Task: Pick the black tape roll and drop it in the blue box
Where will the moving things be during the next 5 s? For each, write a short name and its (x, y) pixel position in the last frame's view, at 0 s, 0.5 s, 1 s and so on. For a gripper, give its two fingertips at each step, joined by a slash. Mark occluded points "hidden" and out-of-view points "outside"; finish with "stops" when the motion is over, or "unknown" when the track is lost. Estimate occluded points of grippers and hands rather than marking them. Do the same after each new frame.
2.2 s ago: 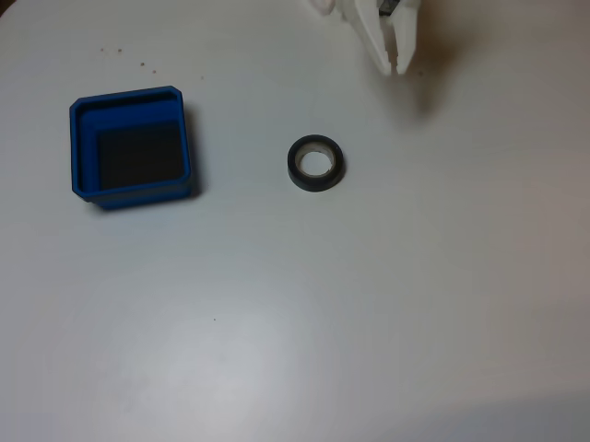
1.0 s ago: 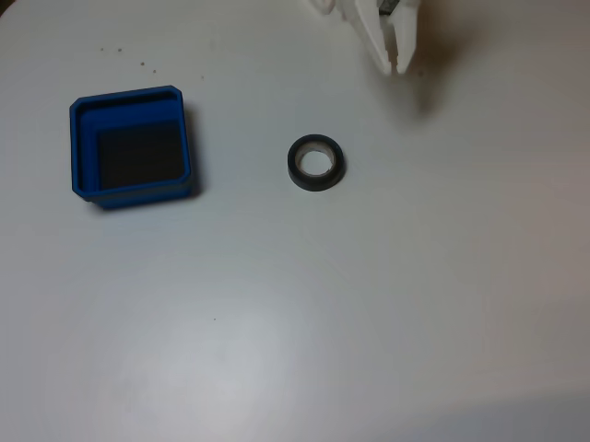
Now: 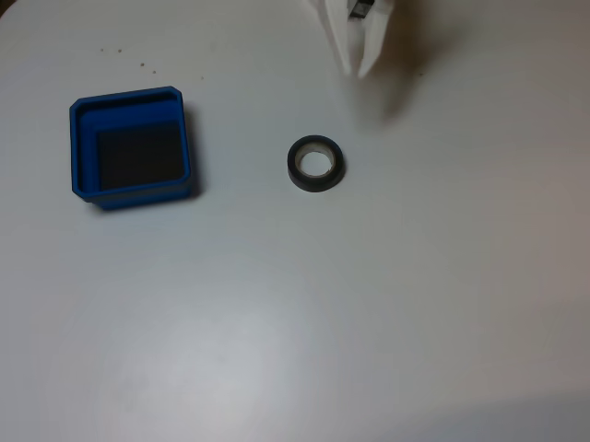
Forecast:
white robot gripper: (348, 75)/(361, 76) (310, 69)/(325, 73) (321, 89)/(335, 91) (314, 105)/(328, 107) (303, 120)/(317, 122) (292, 135)/(306, 138) (284, 142)/(298, 145) (277, 146)/(292, 149) (281, 151)/(296, 156) (291, 156)/(308, 163) (290, 156)/(318, 161)

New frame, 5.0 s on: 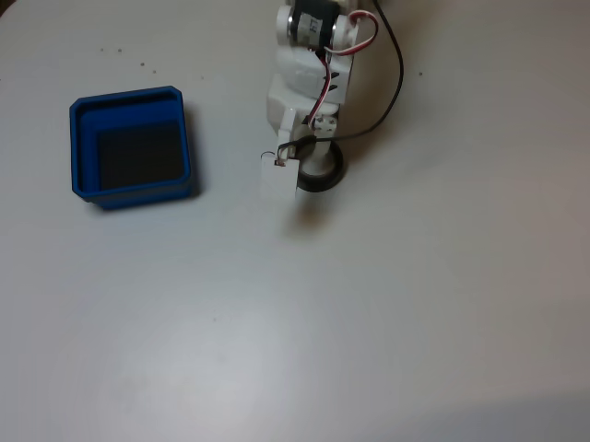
white robot gripper: (290, 156)/(318, 161) (289, 156)/(319, 161) (283, 155)/(313, 162) (278, 155)/(319, 164) (275, 155)/(314, 164) (276, 156)/(315, 165) (278, 158)/(316, 165) (280, 158)/(318, 164) (282, 158)/(319, 164) (285, 156)/(313, 161) (289, 153)/(301, 157)

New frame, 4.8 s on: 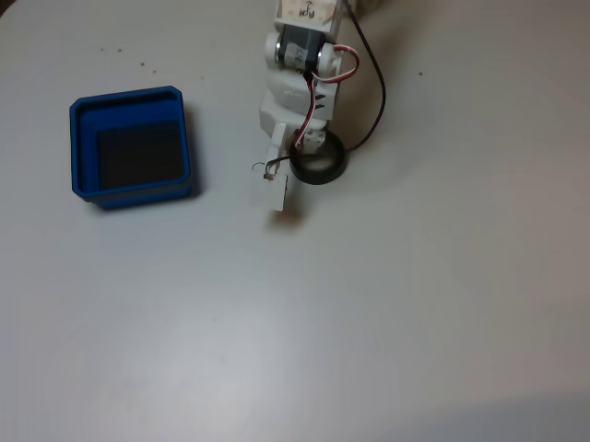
black tape roll: (317, 157) (317, 157) (316, 157) (305, 145) (268, 137) (209, 136) (166, 126) (155, 139) (133, 136) (136, 145) (141, 149)
white robot gripper: (289, 153)/(301, 157) (289, 153)/(301, 157) (287, 153)/(301, 157) (276, 138)/(290, 143) (237, 130)/(254, 136) (177, 127)/(195, 134) (136, 112)/(152, 122) (125, 123)/(140, 134) (106, 120)/(120, 132) (111, 127)/(124, 138) (117, 133)/(129, 143)

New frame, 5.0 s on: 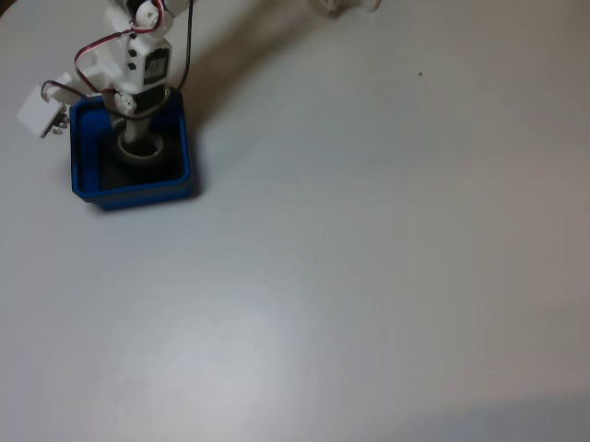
black tape roll: (141, 149) (147, 157) (147, 162) stops
white robot gripper: (117, 133)/(129, 143) (122, 136)/(136, 147) (124, 138)/(140, 157) (124, 138)/(137, 152) (121, 138)/(132, 148) (117, 137)/(127, 146) (121, 139)/(132, 148) (143, 142)/(156, 149) (254, 184)/(269, 185) (329, 194)/(346, 192) (353, 156)/(370, 154)

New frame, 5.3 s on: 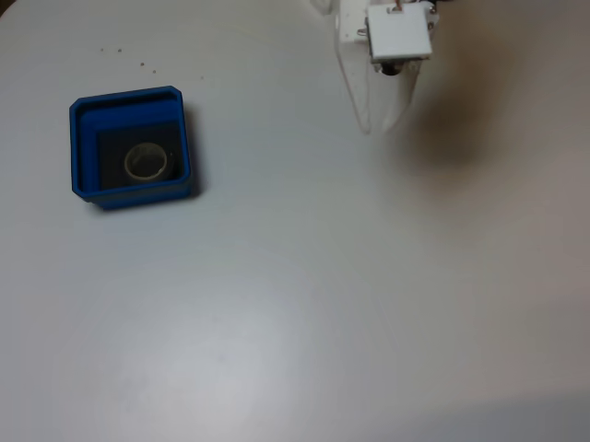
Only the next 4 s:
white robot gripper: (367, 133)/(384, 132) (360, 92)/(378, 91) (353, 58)/(371, 57) (350, 63)/(366, 62) (348, 71)/(363, 70) (347, 85)/(361, 83) (351, 89)/(364, 87) (357, 86)/(371, 85) (364, 83)/(378, 83)

